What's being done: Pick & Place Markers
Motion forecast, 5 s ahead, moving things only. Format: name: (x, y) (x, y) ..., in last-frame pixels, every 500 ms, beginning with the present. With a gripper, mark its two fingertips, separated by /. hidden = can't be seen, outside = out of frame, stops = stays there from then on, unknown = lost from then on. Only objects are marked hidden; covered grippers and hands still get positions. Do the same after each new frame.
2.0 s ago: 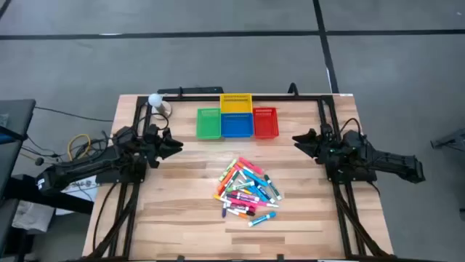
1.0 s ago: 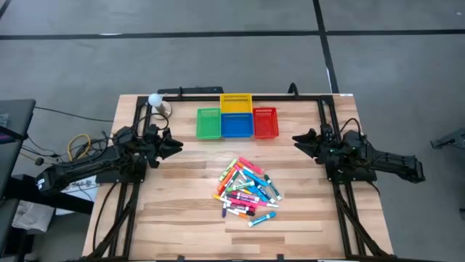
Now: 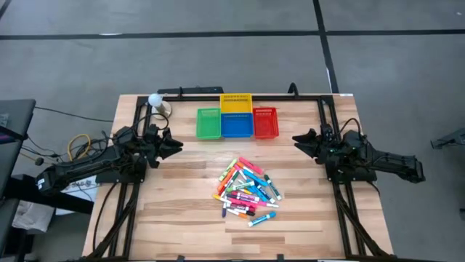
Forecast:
robot's left gripper: (184, 145)/(183, 149) (183, 141)/(182, 145) (193, 146)/(192, 151) (205, 145)/(204, 150) (206, 159)/(204, 164) (204, 171)/(202, 175) (203, 176)/(201, 181) stops
robot's right gripper: (294, 144)/(292, 138) (293, 140)/(292, 134) (298, 129)/(299, 122) (291, 141)/(290, 130) (253, 152)/(254, 140) (242, 165)/(241, 154) (235, 175)/(238, 163) (243, 169)/(248, 158) (249, 158)/(254, 148) (250, 160)/(252, 156) (249, 166)/(252, 160)

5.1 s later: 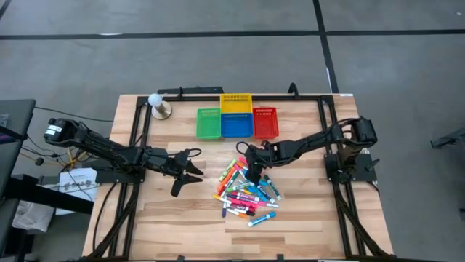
pink marker: (251, 165) (251, 165) (251, 165) (251, 165) (252, 165) (252, 165) (253, 164) (252, 160) (246, 152) (243, 135) (241, 118)
robot's right gripper: (249, 166)/(252, 160) (249, 166)/(252, 160) (249, 166)/(252, 161) (250, 167)/(252, 162) (252, 167)/(255, 162) (253, 165)/(255, 161) (253, 164)/(255, 161) (252, 161)/(253, 158) (246, 155)/(247, 152) (242, 136)/(243, 133) (238, 111)/(240, 108)

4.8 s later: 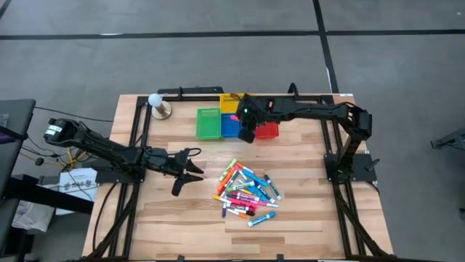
pink marker: (243, 122) (238, 111) (234, 101) (233, 96) (235, 96) (236, 98) (236, 102) (237, 106) stops
robot's left gripper: (204, 173)/(204, 179) (205, 172)/(204, 177) (205, 171)/(204, 176) (205, 170)/(204, 175) (205, 170)/(204, 175) (205, 170)/(204, 175) (205, 170)/(204, 175) (205, 170)/(204, 175) (205, 170)/(204, 175) (206, 165)/(206, 170) (219, 161)/(221, 166)
robot's right gripper: (242, 122)/(243, 119) (234, 101)/(236, 99) (232, 95)/(233, 93) (232, 97)/(234, 95) (234, 98)/(236, 96) (235, 100)/(237, 98) (235, 102)/(238, 97) (234, 103)/(236, 98) (262, 147)/(263, 141) (268, 165)/(269, 161) (266, 164)/(267, 159)

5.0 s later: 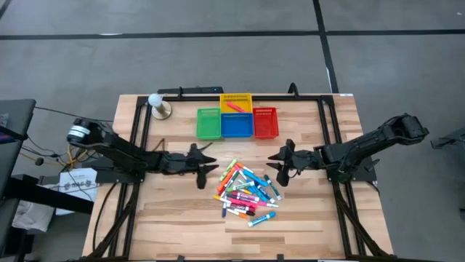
light green highlighter: (227, 170) (227, 170) (227, 170) (227, 170) (227, 169) (227, 168) (227, 167) (227, 166) (227, 162) (229, 148) (232, 134)
robot's left gripper: (219, 161)/(221, 166) (227, 161)/(229, 166) (227, 167)/(229, 172) (226, 165)/(228, 170) (225, 167)/(227, 172) (225, 167)/(227, 172) (225, 167)/(226, 170) (224, 166)/(226, 168) (227, 162)/(228, 165) (228, 159)/(230, 162) (229, 140)/(231, 143)

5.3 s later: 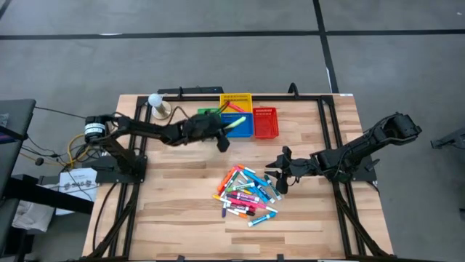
light green highlighter: (233, 125) (230, 98) (234, 94) (236, 97) (235, 104) (235, 110) stops
robot's left gripper: (232, 123)/(233, 126) (228, 98)/(229, 101) (231, 94)/(232, 97) (234, 100)/(235, 102) (234, 100)/(235, 104) (233, 100)/(235, 103) (225, 109)/(226, 113) (209, 146)/(211, 150) (203, 155)/(205, 159) stops
robot's right gripper: (265, 172)/(266, 167) (265, 172)/(266, 167) (264, 167)/(265, 162) (264, 165)/(265, 160) (264, 165)/(265, 160) (264, 165)/(265, 160) (264, 165)/(265, 160) (263, 166)/(265, 162) (263, 179)/(264, 174) (260, 183)/(260, 178) (260, 184)/(261, 179)

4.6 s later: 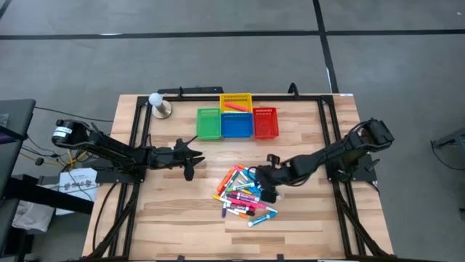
gray marker with dark green cap: (272, 187) (272, 187) (272, 187) (273, 187) (274, 186) (276, 186) (281, 183) (288, 180) (295, 177) (301, 174) (308, 171)

